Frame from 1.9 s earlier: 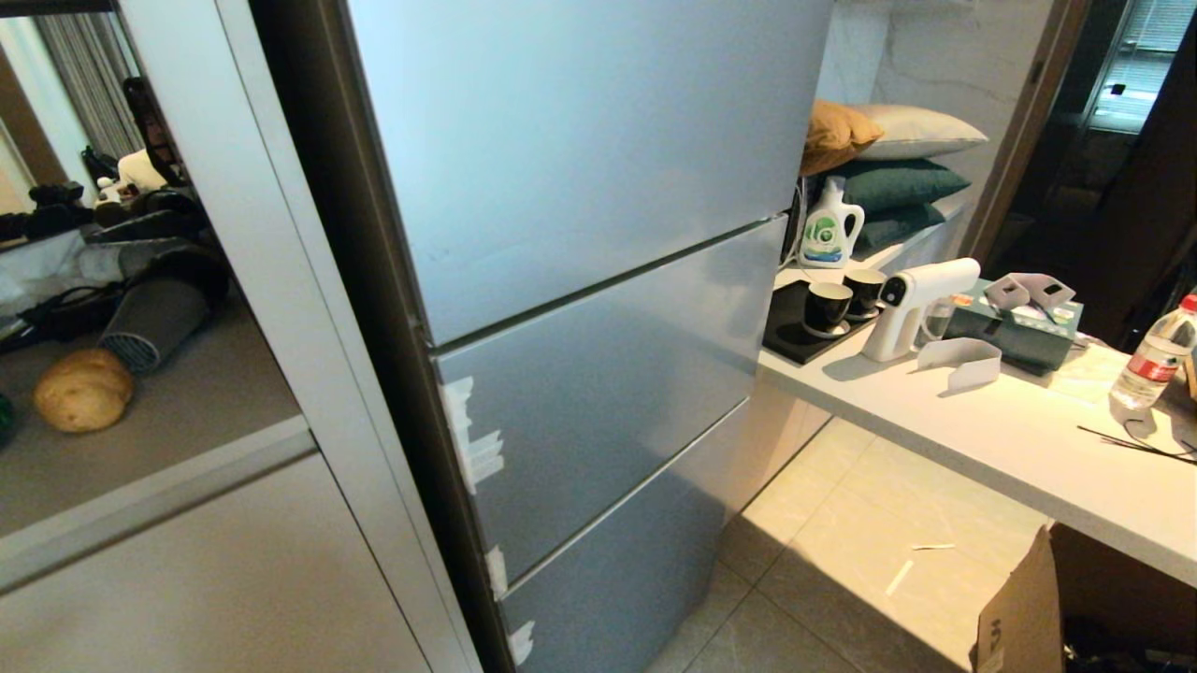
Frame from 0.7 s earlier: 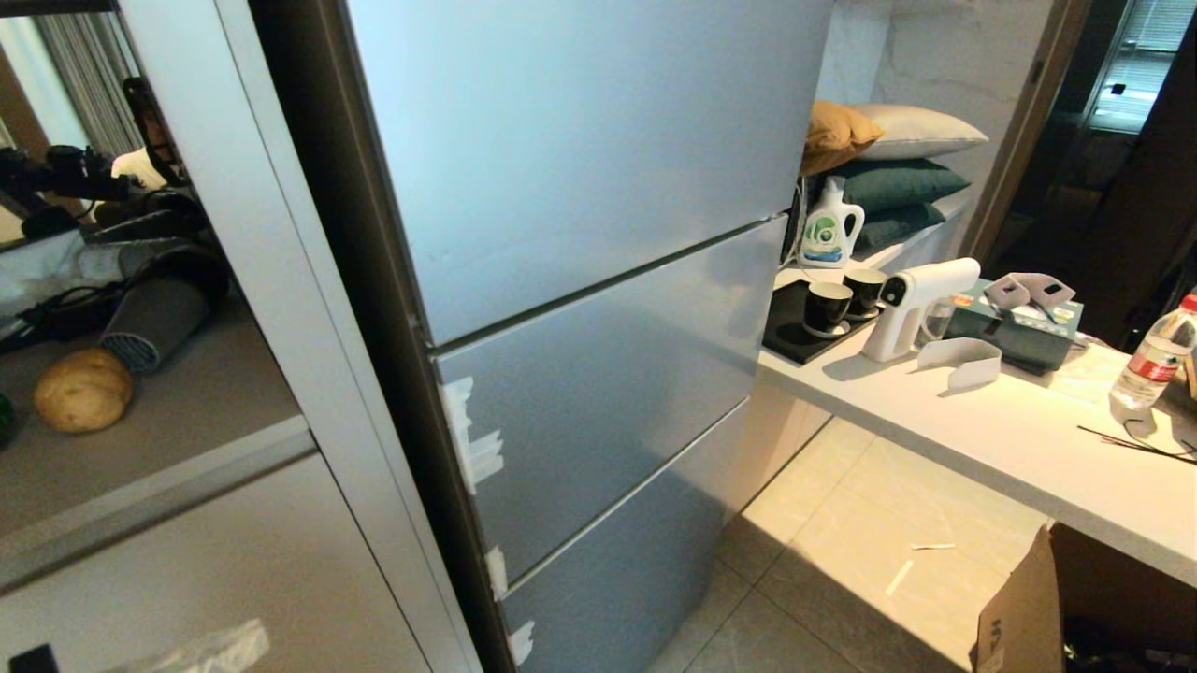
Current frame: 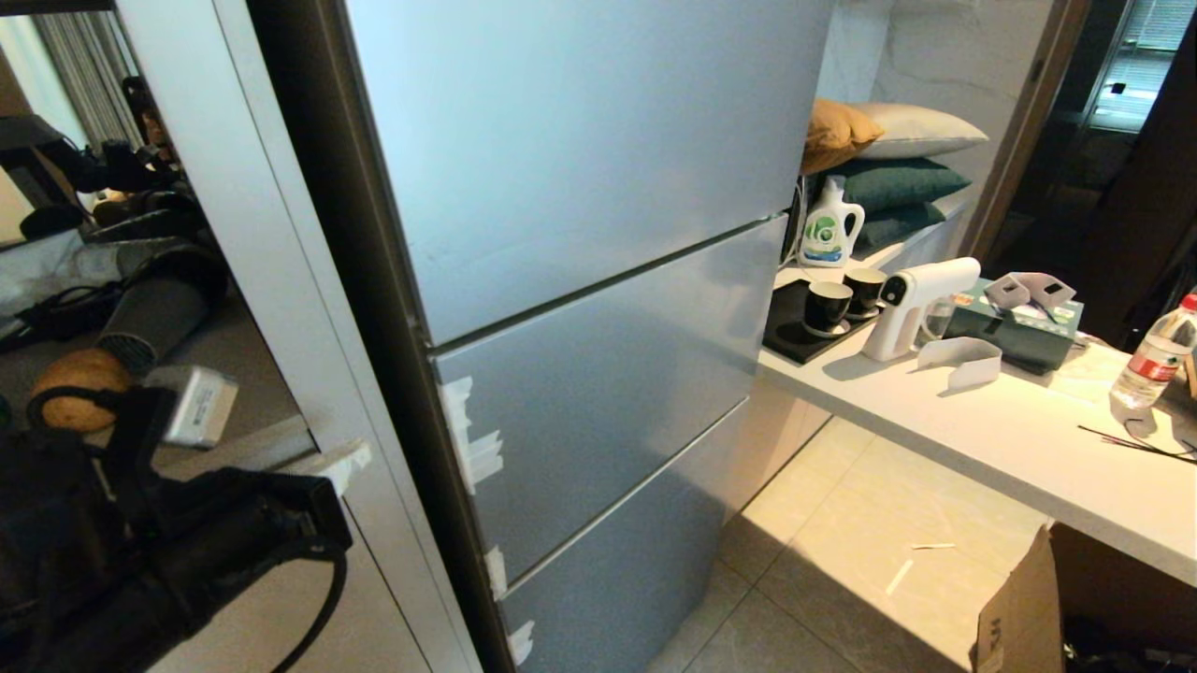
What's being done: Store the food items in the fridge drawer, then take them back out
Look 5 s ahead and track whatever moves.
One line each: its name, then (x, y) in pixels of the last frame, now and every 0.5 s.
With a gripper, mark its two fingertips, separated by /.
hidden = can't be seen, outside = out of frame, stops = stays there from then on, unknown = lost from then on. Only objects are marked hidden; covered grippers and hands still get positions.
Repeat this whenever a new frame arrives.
silver middle fridge door: (613, 381) (613, 381) (613, 381) (613, 381) (619, 388) (625, 396) (633, 405) (645, 415) (678, 430) (723, 448) (767, 465)
robot's left gripper: (359, 437)/(362, 437) (382, 397)/(386, 397) (404, 384)/(407, 384) (420, 374)/(423, 374) (450, 382)/(453, 382) (484, 412)/(487, 413) (509, 454)/(512, 455) (572, 535)/(575, 537) (540, 481)/(544, 482) (497, 413)/(500, 414) (609, 487)/(613, 489)

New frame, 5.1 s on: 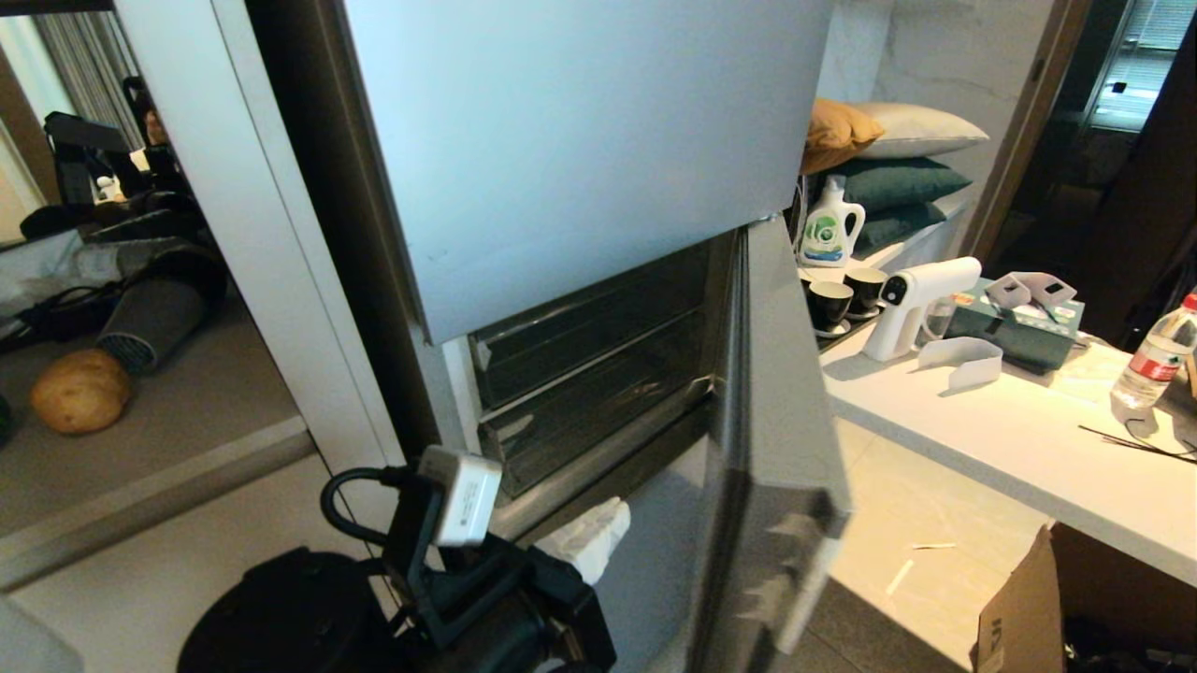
silver middle fridge door: (772, 467) (856, 432) (939, 396) (975, 392) (975, 405) (973, 415) (973, 418) (973, 419) (973, 419) (974, 415) (977, 397)
robot's left gripper: (620, 499)/(624, 501) (541, 452)/(544, 452) (321, 375)/(325, 374) outside (54, 544)/(60, 544) outside outside outside outside outside outside
robot's right gripper: outside outside outside outside outside outside outside outside (1091, 544)/(1094, 544) (1079, 573)/(1082, 573) (1093, 593)/(1096, 593)

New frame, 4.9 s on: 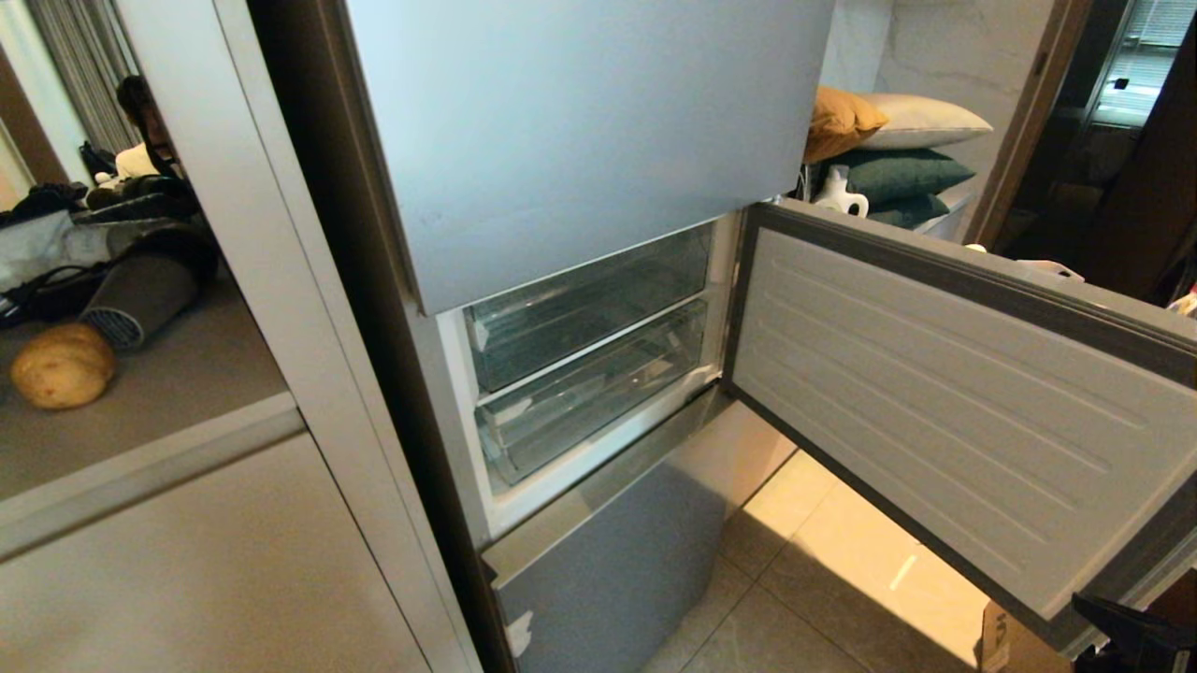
silver middle fridge door: (976, 402) (982, 363) (988, 323) (994, 282) (996, 275) (1054, 266) (1085, 264) stops
clear plastic fridge drawer: (589, 385) (587, 356) (585, 328) (582, 298) (582, 291) (698, 288) (762, 291) stops
robot's right gripper: (1091, 590)/(1094, 590) (1097, 601)/(1100, 601) (1096, 609)/(1098, 609) (1097, 622)/(1099, 622) (1096, 625)/(1099, 625) (1095, 632)/(1097, 631) (1093, 596)/(1095, 596) (1095, 469)/(1098, 469) (1040, 394)/(1042, 394) (979, 355)/(980, 355) (852, 344)/(854, 343)

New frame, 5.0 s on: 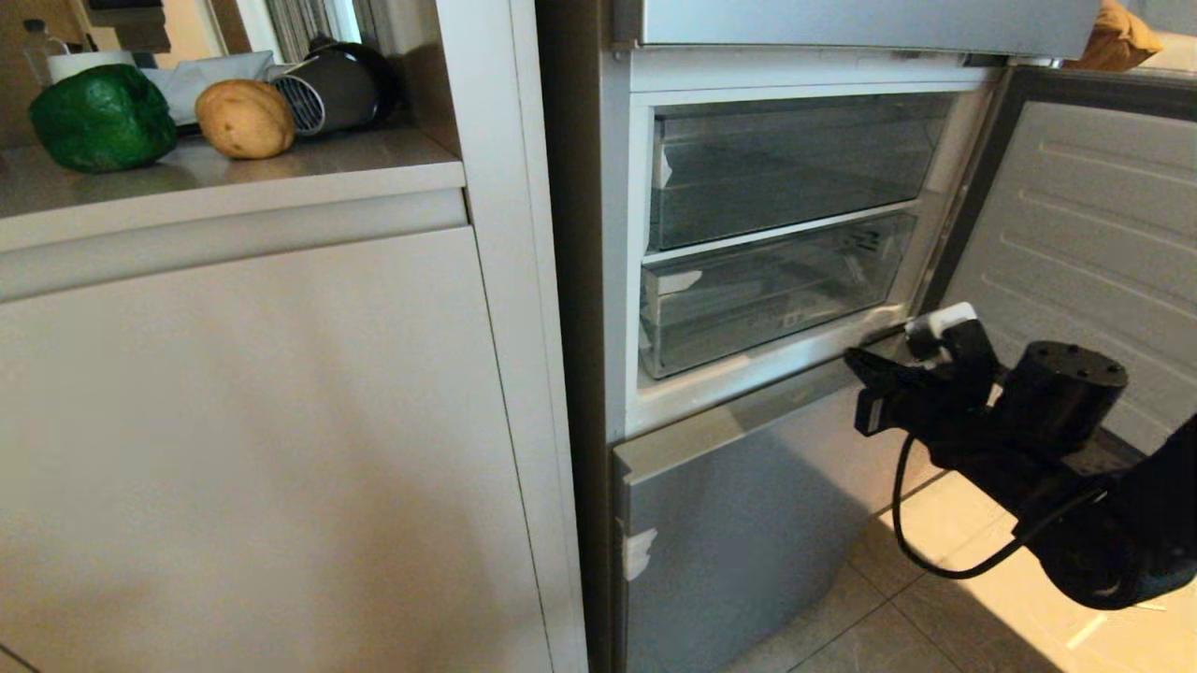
robot's right gripper: (852, 344)/(854, 343) (777, 343)/(778, 343) (745, 328)/(769, 323) (703, 330)/(757, 315) (675, 323)/(740, 303) (648, 320)/(718, 297) (642, 312)/(715, 291) (656, 307)/(728, 287) (665, 301)/(739, 283) (651, 309)/(726, 288) (650, 305)/(721, 285)

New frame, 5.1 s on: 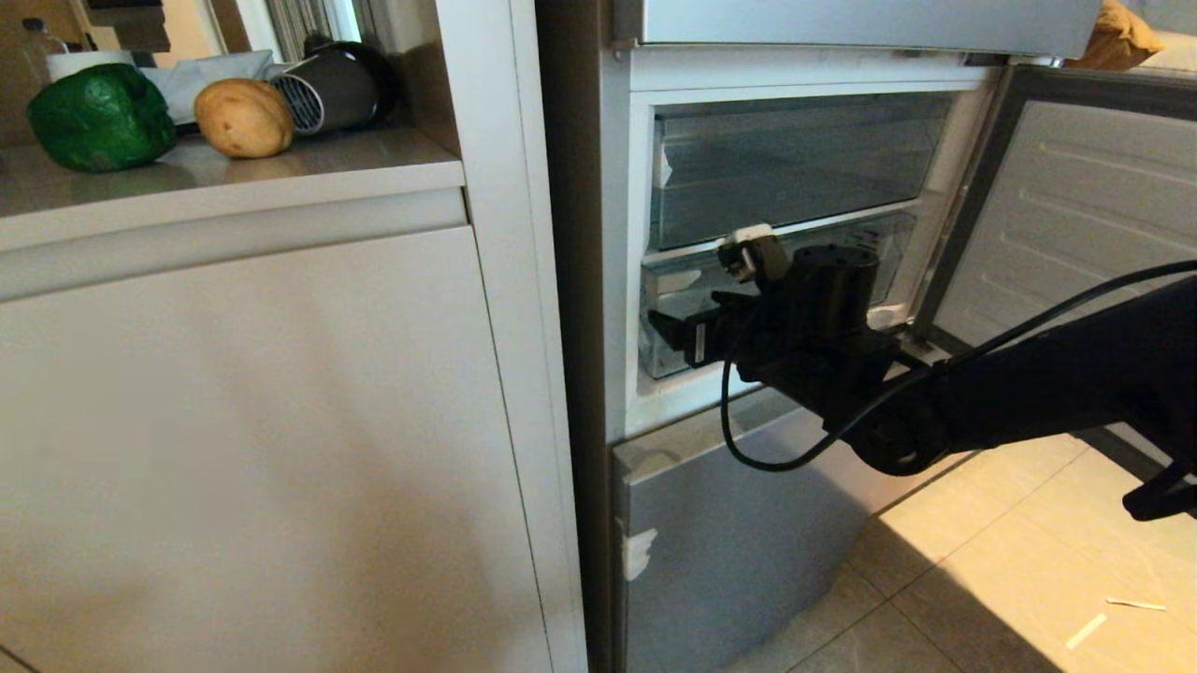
silver middle fridge door: (1089, 264) (1089, 264) (1089, 264) (1089, 264) (1089, 263) (1090, 257) (1090, 256) (1090, 256) (1090, 256) (1089, 266) (1080, 315)
clear plastic fridge drawer: (771, 292) (771, 292) (772, 293) (776, 297) (788, 307) (809, 326) (814, 329) (814, 329) (814, 329) (812, 336) (803, 373)
robot's right gripper: (652, 303)/(717, 285) (670, 298)/(671, 297) (669, 294)/(671, 293) (673, 299)/(675, 299) (683, 320)/(685, 319) (703, 345)/(728, 336) (715, 379)/(784, 349) (785, 398)/(883, 359) (932, 452)/(1042, 403) (1105, 499)/outside (1146, 526)/outside

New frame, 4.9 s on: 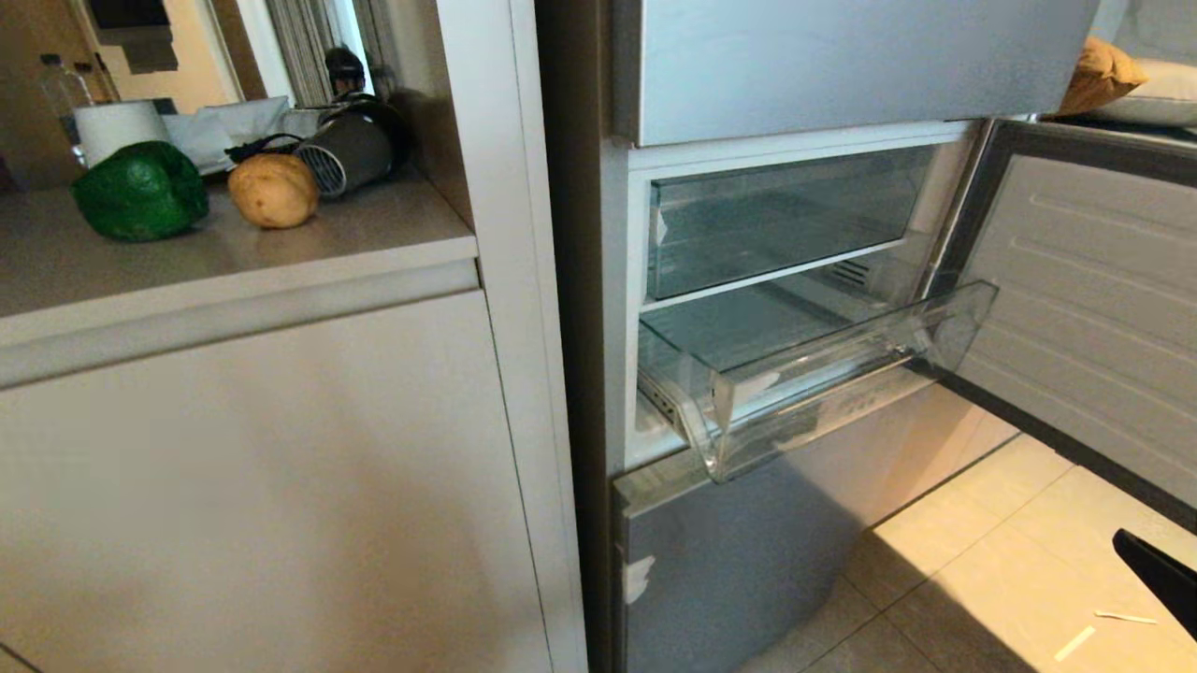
silver middle fridge door: (1081, 308) (1071, 358) (1063, 400) (1059, 419) stops
clear plastic fridge drawer: (804, 368) (795, 405) (786, 435) (783, 448) stops
robot's right gripper: (1146, 523)/outside (1118, 568)/outside (1091, 586)/outside (1081, 576)/outside (1171, 503)/outside (1194, 497)/outside outside outside outside outside outside

